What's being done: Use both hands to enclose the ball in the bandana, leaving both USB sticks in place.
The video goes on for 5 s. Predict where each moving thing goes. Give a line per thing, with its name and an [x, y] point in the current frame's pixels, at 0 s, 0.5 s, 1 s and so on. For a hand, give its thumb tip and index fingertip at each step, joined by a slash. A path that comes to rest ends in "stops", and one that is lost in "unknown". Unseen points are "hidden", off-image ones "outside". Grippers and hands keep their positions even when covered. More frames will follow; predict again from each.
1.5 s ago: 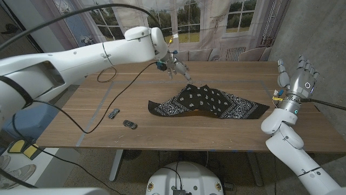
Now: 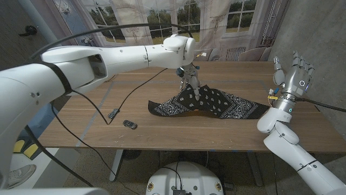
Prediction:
black paisley bandana: [206, 105] [206, 105] [205, 105] [205, 105] [204, 106] [207, 102] [210, 97] [206, 87] [198, 79] [190, 74] [184, 69]
left robot hand: [198, 100]/[197, 88] [196, 103]/[198, 90] [194, 106]/[200, 92] [193, 107]/[200, 93] [193, 109]/[200, 95] [199, 101]/[203, 87] [206, 91]/[207, 77] [206, 83]/[205, 67] [201, 78]/[200, 59] [197, 74]/[195, 52] [192, 69]/[191, 45]
right robot hand: [276, 56]/[295, 51] [273, 56]/[292, 51] [271, 55]/[289, 51] [270, 54]/[287, 50] [269, 53]/[287, 48] [270, 52]/[287, 47] [270, 51]/[288, 45] [270, 50]/[288, 44] [268, 48]/[287, 42] [267, 47]/[286, 39] [265, 47]/[285, 37]

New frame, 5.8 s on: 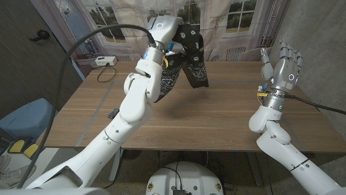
black paisley bandana: [181, 60] [177, 67] [180, 76] [181, 82] [182, 88] [181, 91] [180, 92] [180, 90] stops
left robot hand: [186, 53]/[189, 31] [182, 61]/[185, 43] [178, 67]/[182, 53] [177, 73]/[182, 61] [178, 79]/[183, 68] [179, 84]/[185, 73] [180, 86]/[187, 75] [181, 84]/[188, 73] [184, 80]/[189, 70] [190, 73]/[188, 65] [196, 67]/[188, 60]
right robot hand: [263, 48]/[282, 39] [261, 48]/[279, 38] [258, 49]/[275, 39] [256, 50]/[273, 40] [255, 50]/[272, 40] [255, 50]/[272, 40] [254, 50]/[272, 40] [254, 50]/[271, 40] [253, 50]/[270, 39] stops

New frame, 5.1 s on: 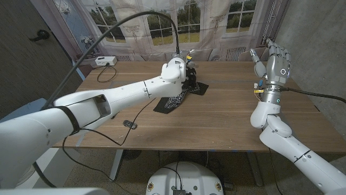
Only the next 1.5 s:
left robot hand: [197, 66]/[188, 58] [201, 53]/[191, 40] [196, 49]/[187, 38] [192, 45]/[183, 36]
right robot hand: [251, 49]/[268, 39] [251, 49]/[265, 41] [250, 49]/[260, 44] [250, 49]/[256, 46]

